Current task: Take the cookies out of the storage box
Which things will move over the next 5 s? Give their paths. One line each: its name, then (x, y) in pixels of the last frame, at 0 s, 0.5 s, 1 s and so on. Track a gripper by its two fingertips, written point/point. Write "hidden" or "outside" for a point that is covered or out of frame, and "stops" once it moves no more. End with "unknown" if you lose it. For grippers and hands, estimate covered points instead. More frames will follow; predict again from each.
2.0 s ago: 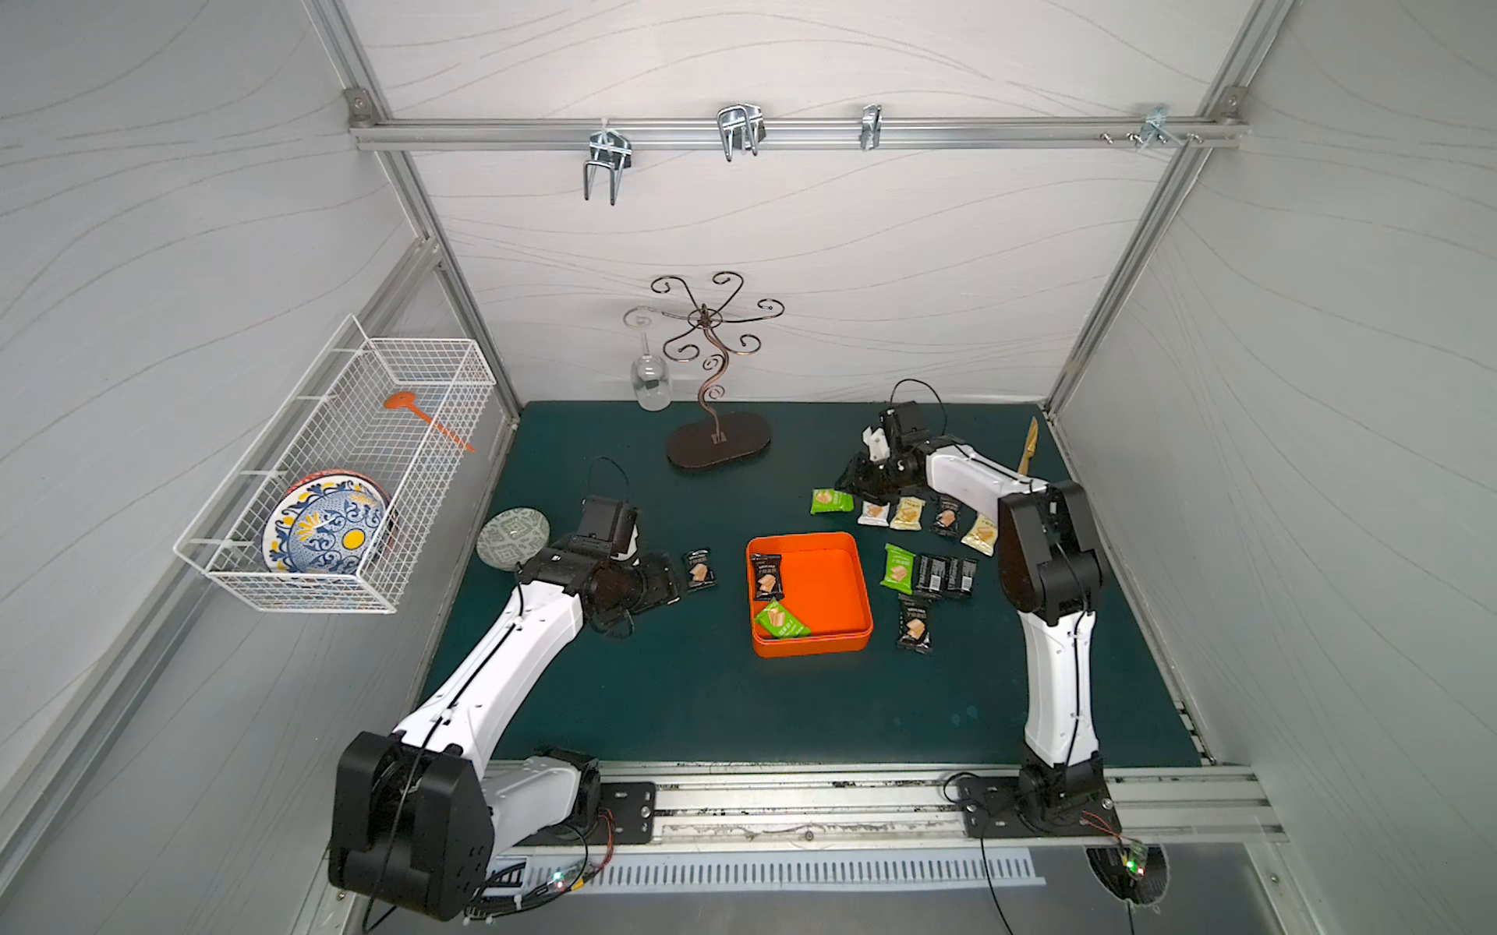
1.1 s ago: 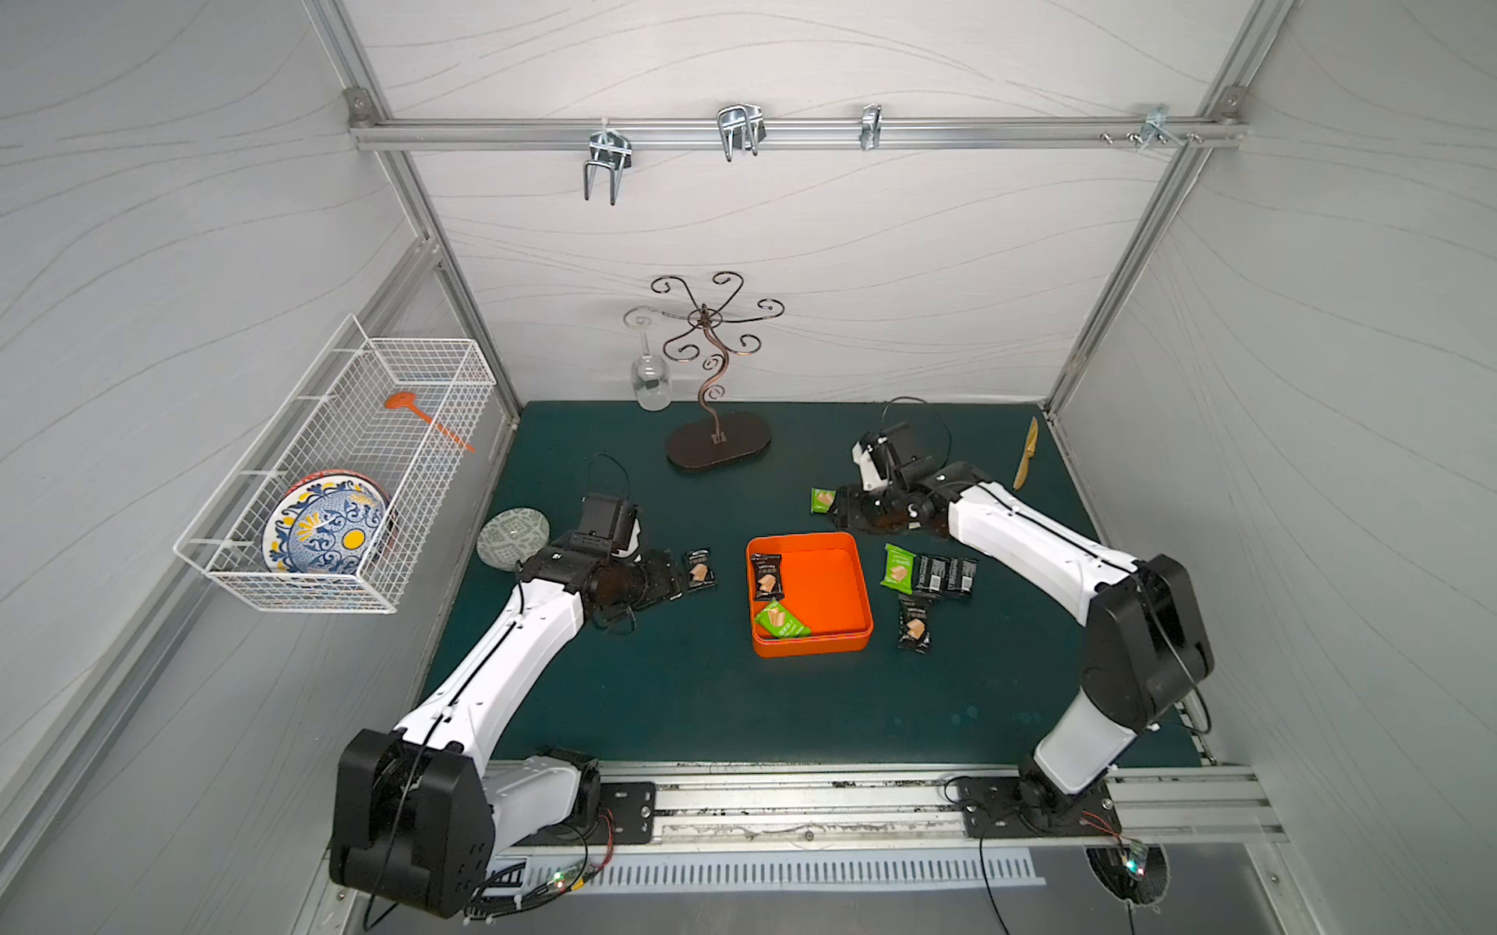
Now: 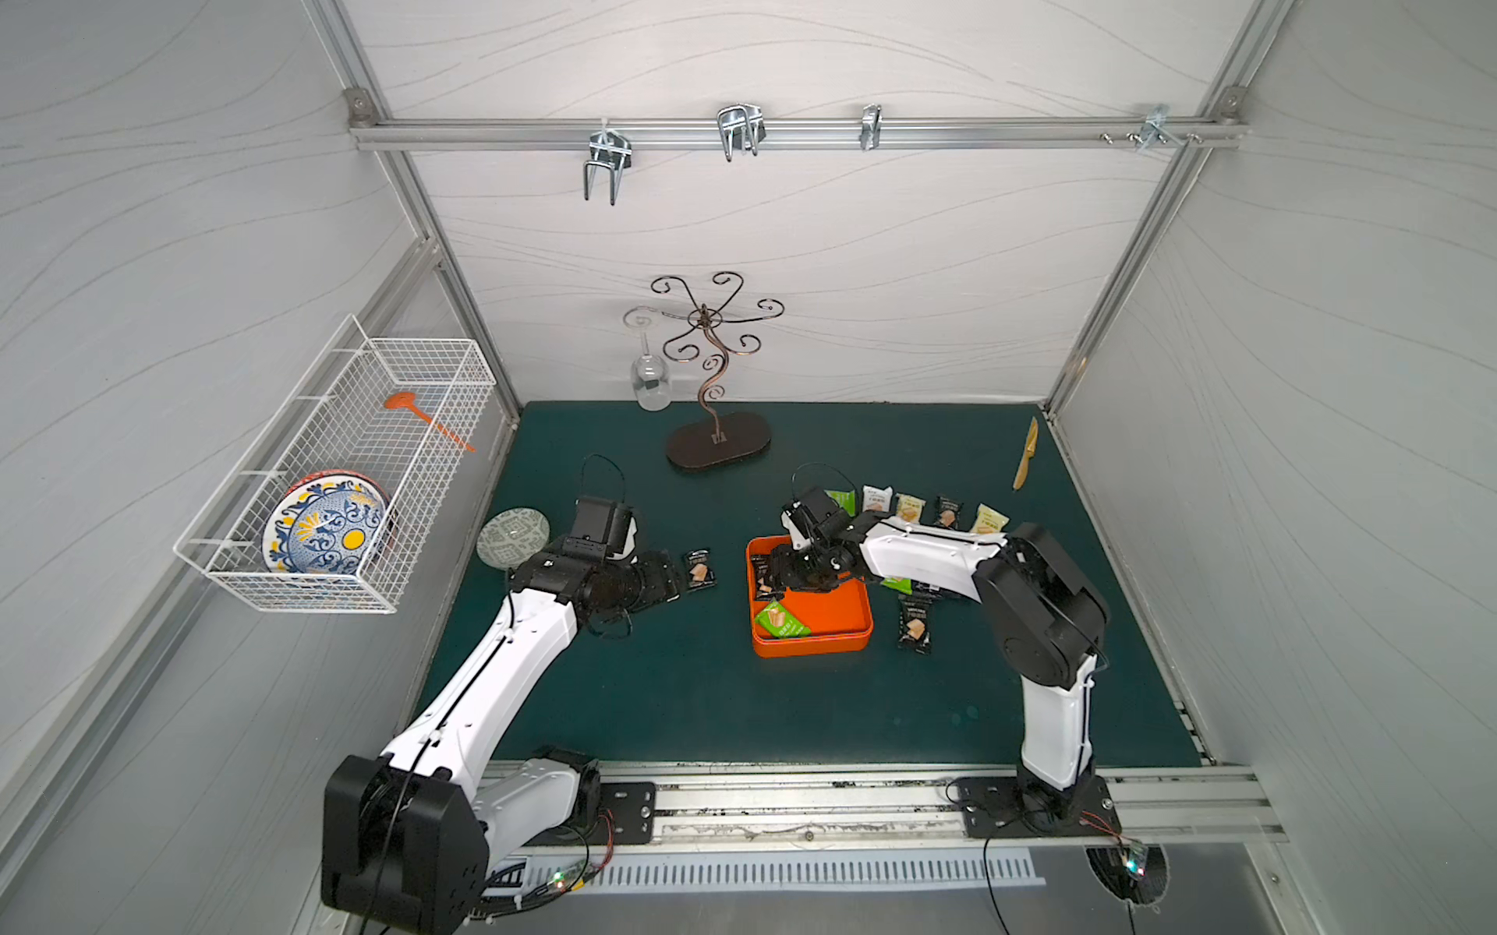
black cookie packet: (767, 575) (766, 577) (762, 577) (769, 574) (799, 559) (841, 548) (883, 545) (874, 554) (870, 559) (870, 559) hidden
right gripper: (763, 563)/(772, 582) (759, 563)/(768, 581) (766, 563)/(771, 574) (774, 560)/(778, 572) (803, 545)/(808, 556) (847, 534)/(851, 545) (890, 531)/(894, 543) (881, 542)/(886, 554) (870, 538)/(883, 558) (842, 552)/(856, 571) (802, 585)/(815, 603)

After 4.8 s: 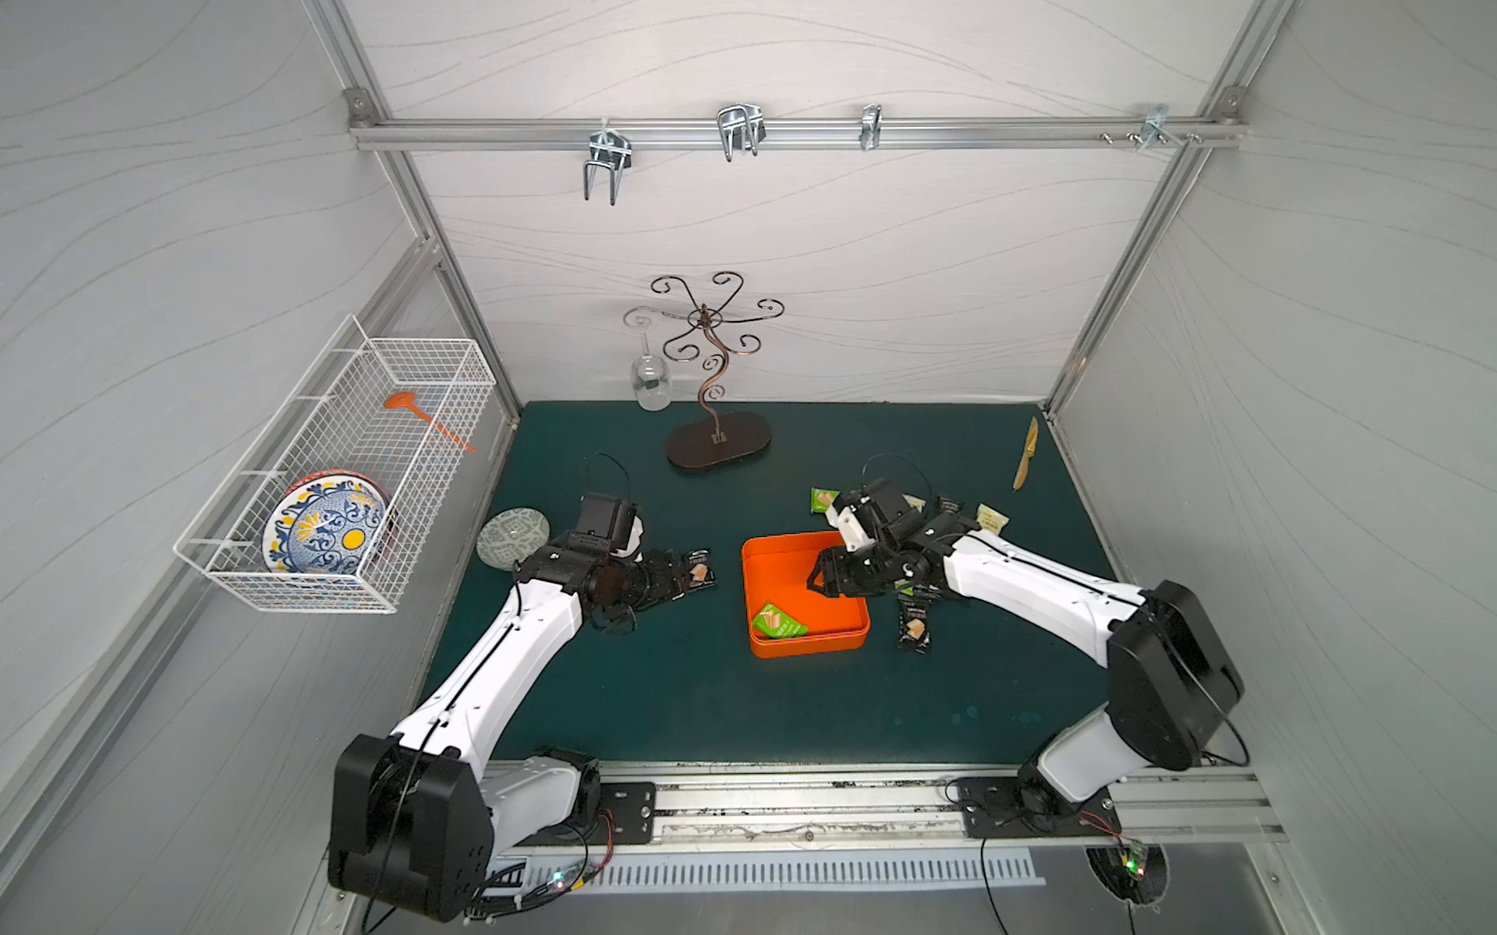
green cookie packet: (779, 622) (777, 622) (775, 622) (769, 622) (767, 620) (766, 618) (765, 615) (759, 615) (748, 613) (754, 611) (770, 595)
left gripper: (690, 591)/(685, 566) (705, 613)/(704, 591) (713, 626)/(716, 605) stops
right gripper: (809, 577)/(823, 596) (790, 596)/(801, 614) (776, 607)/(785, 623) (768, 606)/(777, 619) (766, 605)/(775, 616) (768, 604)/(776, 614) (769, 603)/(776, 613) (756, 599)/(769, 611) (751, 600)/(762, 608) (762, 599)/(768, 604) (780, 583)/(784, 588)

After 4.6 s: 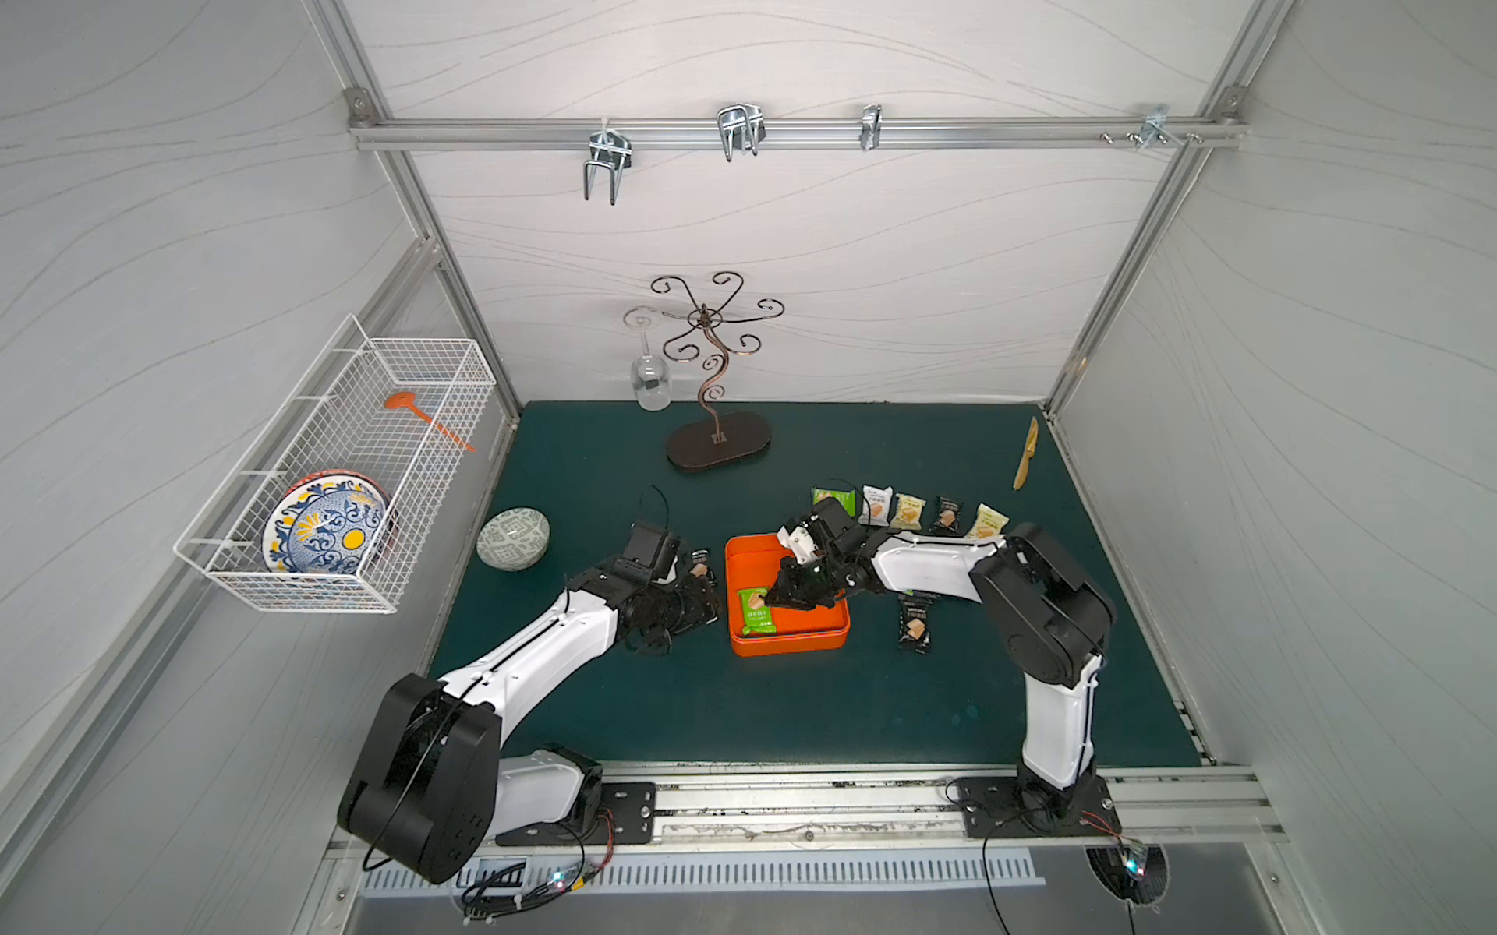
green cookie packet: (756, 610) (774, 592) (793, 573) (839, 584) (889, 611) (880, 626) stops
left gripper: (713, 619)/(713, 598) (713, 620)/(713, 599) (713, 621)/(713, 600) (710, 616)/(708, 593) (701, 605)/(696, 578) (677, 592)/(666, 556) (655, 582)/(643, 541) (638, 575)/(630, 539) (625, 570)/(620, 542) (634, 565)/(627, 537) (643, 570)/(639, 542)
right gripper: (765, 598)/(770, 603) (783, 579)/(788, 585) (802, 559)/(807, 566) (849, 571)/(854, 578) (901, 599)/(905, 606) (889, 612)/(895, 620) (894, 610)/(901, 622) (924, 587)/(932, 603) (931, 559)/(940, 584) (943, 540)/(950, 563) (943, 540)/(950, 563)

